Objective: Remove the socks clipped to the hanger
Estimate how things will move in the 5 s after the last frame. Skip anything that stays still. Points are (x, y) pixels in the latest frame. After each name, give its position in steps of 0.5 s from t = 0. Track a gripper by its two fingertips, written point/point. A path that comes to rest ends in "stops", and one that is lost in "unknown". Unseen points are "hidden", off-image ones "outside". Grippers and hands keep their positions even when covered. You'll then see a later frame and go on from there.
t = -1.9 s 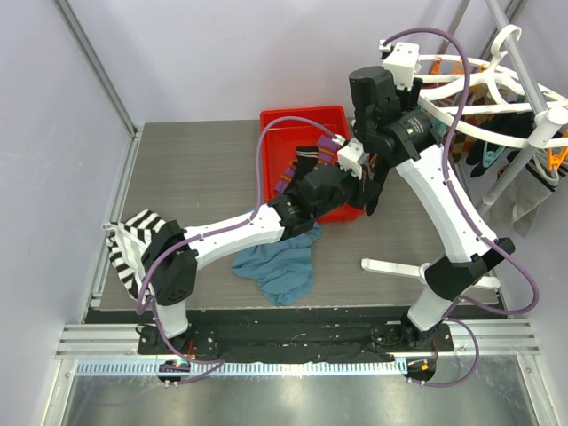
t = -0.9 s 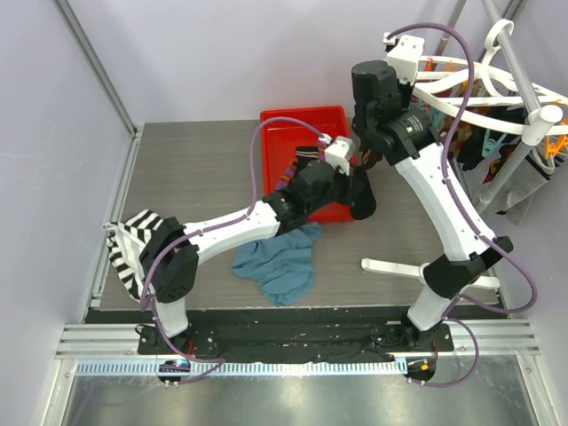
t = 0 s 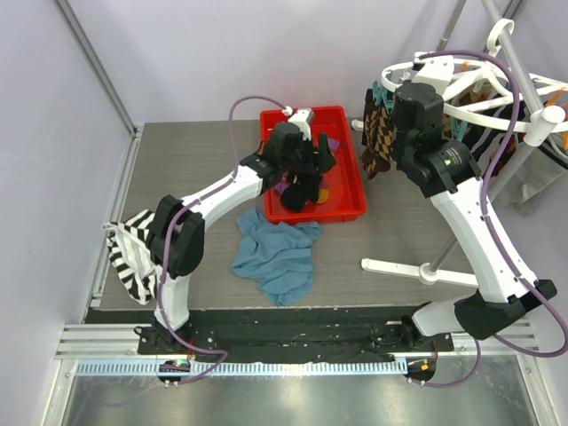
brown argyle sock: (375, 138) (375, 138) (378, 138) (381, 138) (381, 143) (379, 147) (377, 150) (376, 152) (379, 156) stops
robot's left gripper: (313, 160)/(335, 161) (350, 139)/(373, 147) (359, 142)/(383, 151) (374, 135)/(401, 144) (385, 143)/(386, 143) (382, 145)/(382, 145) (384, 149)/(385, 149) stops
robot's right gripper: (407, 108)/(413, 109) (410, 107)/(416, 108) (410, 106)/(416, 107) (408, 106)/(414, 107) (407, 112)/(417, 114) (414, 122)/(439, 129) (405, 100)/(426, 105) (382, 101)/(399, 104) (387, 99)/(406, 103) (384, 99)/(401, 102) (393, 99)/(399, 100)

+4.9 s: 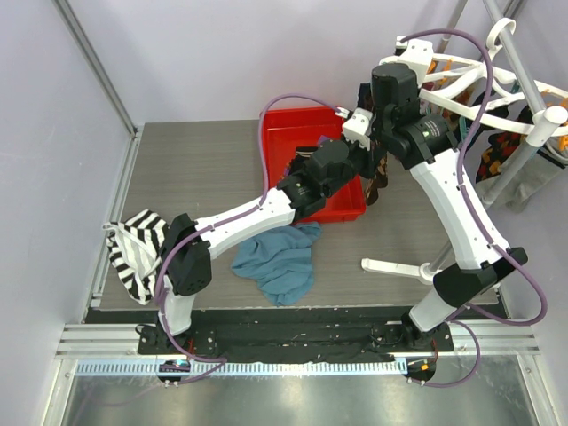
brown argyle sock: (377, 157) (361, 161) (335, 165) (311, 166) stops
brown argyle sock: hidden hidden (370, 132) (369, 134) (368, 133) (365, 135) (361, 136) (361, 138) (360, 141) stops
robot's left gripper: (385, 149)/(385, 149) (369, 165)/(369, 165) (323, 140)/(323, 140) (311, 151)/(337, 153) (350, 137)/(376, 145) (368, 133)/(369, 133) (365, 136)/(366, 136) (365, 136)/(365, 136) (367, 139)/(368, 139) stops
robot's right gripper: (394, 100)/(397, 101) (391, 98)/(399, 100) (394, 97)/(402, 99) (391, 99)/(399, 101) (391, 98)/(399, 100) (388, 100)/(396, 102) (389, 102)/(404, 106) (386, 92)/(405, 99) (360, 81)/(379, 87) (367, 82)/(386, 89) (368, 88)/(387, 95)

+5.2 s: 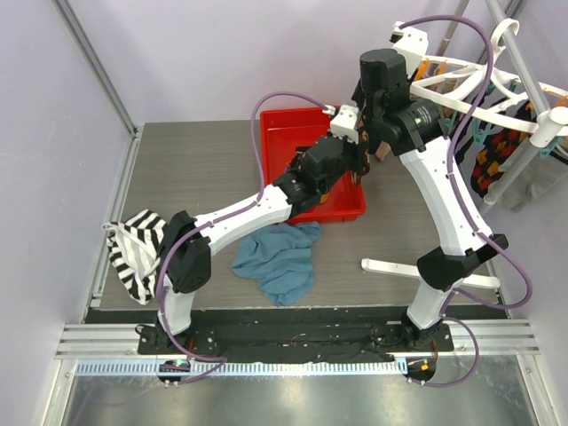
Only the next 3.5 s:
brown argyle sock: (360, 145) (361, 146) (359, 162) (322, 176) (325, 173) (327, 166) stops
robot's left gripper: (367, 142)/(367, 142) (368, 143)/(369, 143) (358, 152)/(358, 152) (321, 142)/(322, 142) (303, 151)/(331, 152) (285, 132)/(317, 139) (247, 177)/(274, 194) (244, 184)/(270, 200)
robot's right gripper: (369, 86)/(388, 92) (377, 89)/(382, 91) (378, 87)/(382, 88) (377, 85)/(382, 87) (351, 89)/(384, 97) (357, 134)/(394, 134) (350, 191)/(378, 186) (347, 194)/(373, 189)

